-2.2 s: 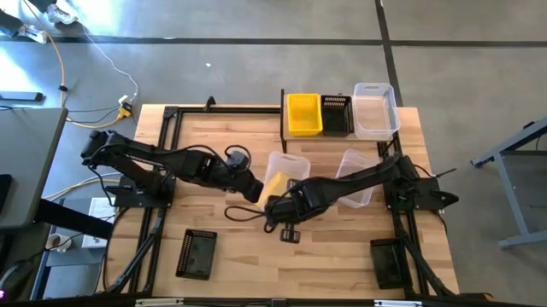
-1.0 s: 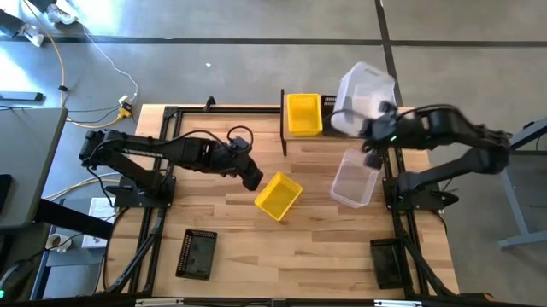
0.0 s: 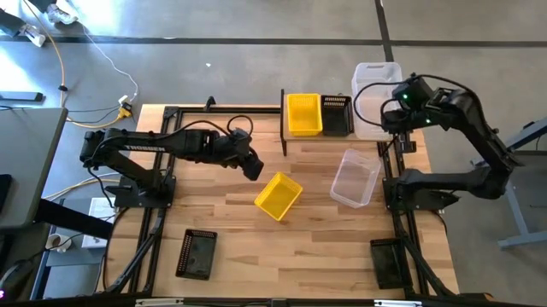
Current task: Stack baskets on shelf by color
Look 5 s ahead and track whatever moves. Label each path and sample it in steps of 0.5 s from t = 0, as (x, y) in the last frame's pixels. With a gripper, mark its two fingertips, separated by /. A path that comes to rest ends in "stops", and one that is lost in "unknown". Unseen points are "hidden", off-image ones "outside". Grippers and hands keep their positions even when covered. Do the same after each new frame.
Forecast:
clear plastic container: (378, 98) (382, 95) (383, 94) (398, 91) (389, 102) (381, 99) (378, 101) (378, 101) (376, 106) stops
robot's left gripper: (252, 157)/(258, 161) (254, 158)/(260, 163) (254, 158)/(260, 163) (253, 156)/(259, 160) (253, 154)/(259, 158) (253, 154)/(259, 158) (253, 154)/(259, 158) (253, 154)/(259, 158) (253, 154)/(259, 158) (251, 154)/(257, 158) (243, 146)/(248, 152)
robot's right gripper: (385, 126)/(385, 126) (387, 121)/(387, 121) (388, 120)/(388, 120) (396, 123)/(396, 123) (392, 131)/(392, 131) (388, 125)/(388, 125) (385, 126)/(385, 126) (386, 126)/(386, 125) (388, 127)/(389, 121) (388, 129)/(392, 124) (375, 154)/(379, 151)

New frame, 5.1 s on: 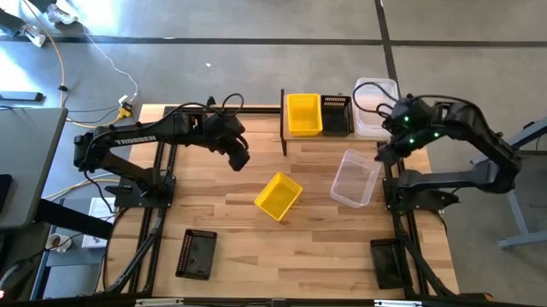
black mesh basket: (391, 263) (391, 263) (391, 263) (391, 263) (391, 263) (391, 263) (391, 263) (390, 266) (390, 270) (368, 273) (335, 238)
robot's right gripper: (375, 159)/(378, 157) (373, 187)/(378, 185) (377, 226)/(381, 221) (380, 264)/(382, 257) (387, 289)/(389, 277) (390, 298)/(392, 286) (389, 295)/(391, 285) (390, 292)/(392, 282) (389, 291)/(389, 291) (365, 299)/(365, 299) (334, 279)/(334, 279)

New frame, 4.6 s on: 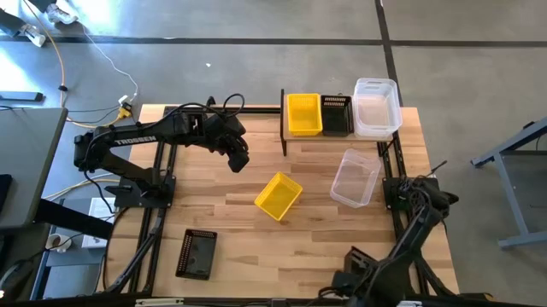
black mesh basket: (361, 273) (329, 229) (297, 185) (293, 131) (314, 90) (328, 81) (333, 92) (336, 86) (334, 93) (334, 106) (334, 110)
robot's left gripper: (243, 146)/(248, 153) (243, 146)/(248, 153) (242, 143)/(247, 150) (242, 141)/(246, 149) (242, 141)/(246, 148) (238, 132)/(243, 139) (235, 125)/(240, 132) stops
robot's right gripper: (359, 298)/(359, 298) (328, 270)/(328, 270) (300, 210)/(300, 210) (298, 155)/(298, 155) (321, 109)/(321, 109) (333, 103)/(333, 103) (335, 113)/(335, 113) (340, 104)/(340, 104) (334, 114)/(334, 114) (338, 126)/(338, 126) (341, 128)/(341, 128)

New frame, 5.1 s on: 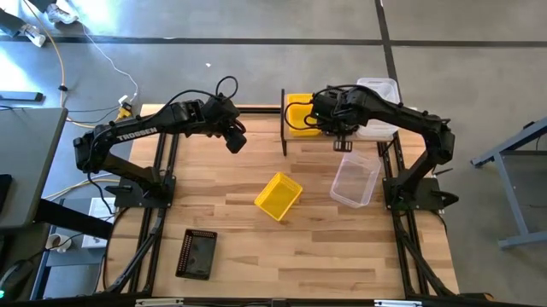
robot's right gripper: (342, 126)/(342, 126) (344, 124)/(345, 119) (337, 121)/(338, 116) (334, 107)/(339, 103) (329, 110)/(335, 109) (328, 118)/(333, 117) (328, 115)/(328, 115) (329, 110)/(329, 110) (330, 114)/(330, 114) (329, 119)/(329, 119) (326, 119)/(330, 118)

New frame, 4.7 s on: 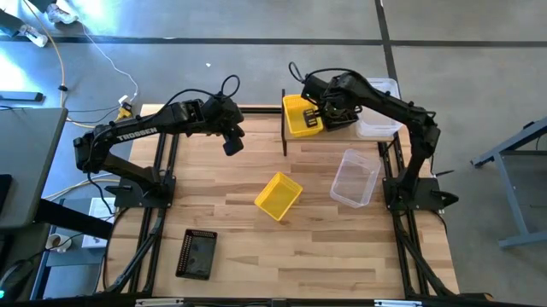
robot's right gripper: (328, 118)/(328, 118) (326, 119)/(331, 118) (336, 116)/(339, 115) (339, 114)/(339, 114) (340, 113)/(341, 113) (341, 112)/(342, 112) (341, 112)/(342, 112) (339, 115)/(339, 115) (350, 116)/(350, 116) (347, 117)/(347, 117) (350, 122)/(351, 121)

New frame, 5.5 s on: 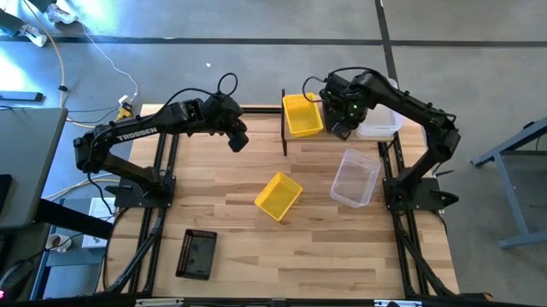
robot's left gripper: (240, 121)/(245, 128) (240, 121)/(245, 128) (231, 108)/(237, 115) (225, 101)/(231, 108) (226, 103)/(232, 109) (227, 101)/(233, 108) (230, 113)/(234, 120) (231, 131)/(234, 139) (223, 150)/(227, 157) (210, 172)/(216, 179) (198, 207)/(205, 213)
robot's right gripper: (351, 125)/(351, 125) (329, 120)/(329, 120) (299, 136)/(299, 136) (293, 141)/(293, 140) (291, 135)/(291, 135) (286, 131)/(286, 131) (289, 132)/(290, 131) (304, 145)/(304, 145) (319, 156)/(319, 155) (322, 169)/(322, 169) (321, 173)/(321, 172)

